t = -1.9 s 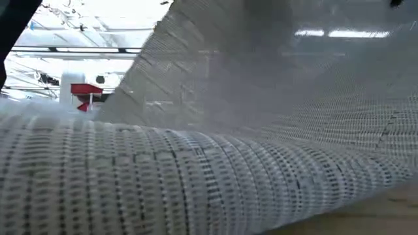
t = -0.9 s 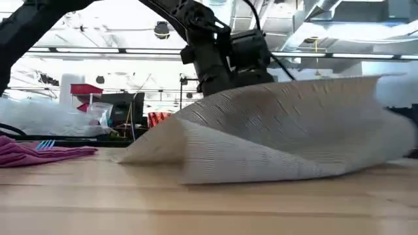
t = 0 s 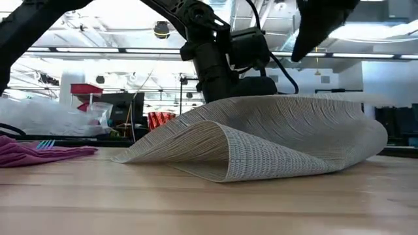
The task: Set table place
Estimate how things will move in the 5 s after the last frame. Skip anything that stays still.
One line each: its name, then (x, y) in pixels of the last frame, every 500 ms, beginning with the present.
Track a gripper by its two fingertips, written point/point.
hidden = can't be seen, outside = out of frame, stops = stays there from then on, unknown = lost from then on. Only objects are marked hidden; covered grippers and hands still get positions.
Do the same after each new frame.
grey woven placemat: (268, 138) (266, 147) (276, 164) (294, 181) (297, 177) (297, 178) (294, 179) (278, 172) (264, 163) (248, 172) (232, 184)
left gripper: (234, 155)/(238, 155) (226, 155)/(230, 155) (211, 155)/(215, 155) (196, 155)/(200, 156) (195, 139)/(199, 140) (198, 126)/(202, 127) (188, 153)/(192, 153) (168, 157)/(172, 157) (149, 155)/(154, 155) (151, 159)/(156, 159) (157, 165)/(163, 165)
right gripper: (293, 61)/(298, 61) (294, 110)/(299, 111) (294, 140)/(299, 140) outside outside outside outside outside outside outside outside

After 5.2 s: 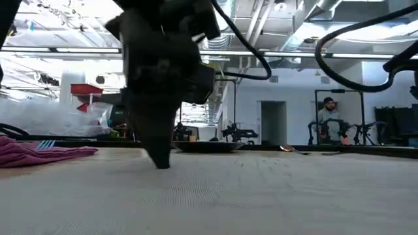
grey woven placemat: (225, 189) (223, 189) (223, 188) (215, 187) (212, 181) stops
left gripper: (160, 168)/(166, 168) (152, 170)/(157, 170) (137, 169)/(143, 170) (113, 159)/(120, 159) (124, 120)/(129, 120) (159, 78)/(163, 78) (156, 56)/(160, 55) (160, 76)/(164, 71) (159, 101)/(165, 91) (159, 120)/(171, 106) (162, 134)/(174, 119)
right gripper: outside outside outside (413, 157)/(414, 157) (381, 136)/(386, 136) (305, 94)/(307, 91) (263, 77)/(263, 74) (250, 102)/(246, 94) (248, 123)/(243, 113) (250, 135)/(244, 126) (256, 142)/(249, 133)

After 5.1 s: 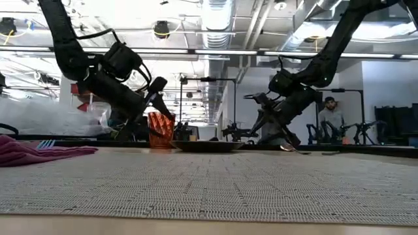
red plate with flower pattern: (207, 146) (207, 146) (206, 146) (206, 146) (208, 143) (214, 139) (216, 112) (205, 94) (161, 104) (127, 135) (151, 149)
left gripper: (163, 137)/(175, 121) (161, 138)/(173, 123) (163, 139)/(172, 124) (169, 143)/(178, 129) (179, 146)/(186, 138) (185, 143)/(188, 139) (182, 118)/(186, 114) (160, 103)/(165, 98) (113, 99)/(117, 93) (85, 110)/(91, 103) (104, 126)/(111, 124)
right gripper: (257, 144)/(250, 134) (254, 138)/(247, 131) (243, 144)/(237, 135) (237, 148)/(232, 139) (239, 148)/(236, 141) (245, 147)/(245, 144) (252, 123)/(251, 119) (252, 108)/(250, 104) (263, 99)/(260, 94) (281, 101)/(275, 91) (280, 104)/(272, 93)

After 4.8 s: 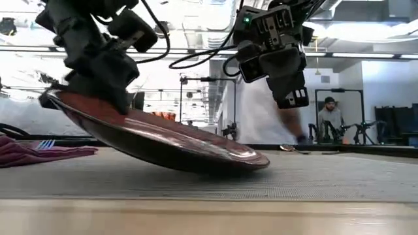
red plate with flower pattern: (155, 138) (149, 155) (149, 156) (149, 156) (149, 156) (149, 156) (148, 156) (145, 156) (145, 154) (150, 148) (177, 149)
left gripper: (118, 121)/(125, 114) (94, 125)/(104, 122) (78, 116)/(92, 104) (48, 102)/(63, 88) (98, 32)/(107, 17) (100, 27)/(104, 15) (95, 39)/(100, 27) (94, 41)/(98, 30) (93, 42)/(97, 31) stops
right gripper: (280, 104)/(272, 93) (279, 106)/(271, 94) (275, 111)/(267, 100) (267, 117)/(260, 108) (248, 129)/(238, 115) (237, 149)/(222, 134) (228, 153)/(209, 138) (222, 155)/(207, 142) (214, 151)/(208, 143) (209, 141)/(203, 133) (222, 144)/(216, 137)

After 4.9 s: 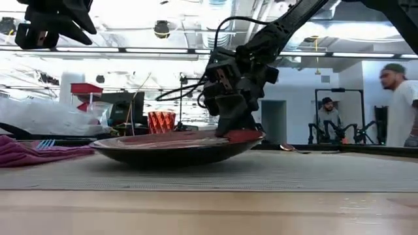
left gripper: (92, 44)/(96, 33) (91, 46)/(95, 35) (103, 46)/(108, 37) (118, 53)/(124, 45) (135, 59)/(140, 53) (142, 63)/(147, 57) (140, 65)/(145, 59) (134, 68)/(139, 62) (125, 70)/(130, 64) (118, 71)/(123, 65) (117, 68)/(122, 62)
right gripper: (221, 143)/(216, 136) (225, 150)/(214, 141) (272, 131)/(265, 127) (325, 138)/(316, 135) (348, 142)/(339, 141) (335, 144)/(328, 143) (334, 145)/(330, 144) (343, 145)/(339, 144) (342, 144)/(338, 144) (331, 132)/(327, 132) (335, 147)/(324, 146)

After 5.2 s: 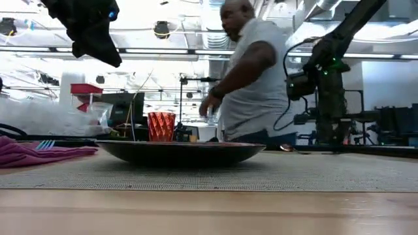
grey woven placemat: (216, 170) (227, 168) stops
red plate with flower pattern: (181, 153) (193, 153) stops
left gripper: (117, 67)/(121, 61) (125, 66)/(131, 60) (124, 67)/(129, 62) (122, 69)/(127, 64) (118, 71)/(123, 66) (121, 72)/(125, 66) (141, 70)/(145, 65) (151, 67)/(154, 63) (158, 60)/(162, 56) (161, 58)/(164, 53) (161, 58)/(164, 53)
right gripper: (336, 153)/(323, 152) (329, 153)/(321, 151) (323, 149)/(319, 148) (328, 148)/(322, 148) (330, 148)/(324, 148) (328, 142)/(323, 142) (325, 118)/(321, 118) (302, 133)/(299, 133) (321, 145)/(317, 144) (327, 149)/(323, 148) (324, 149)/(320, 148)

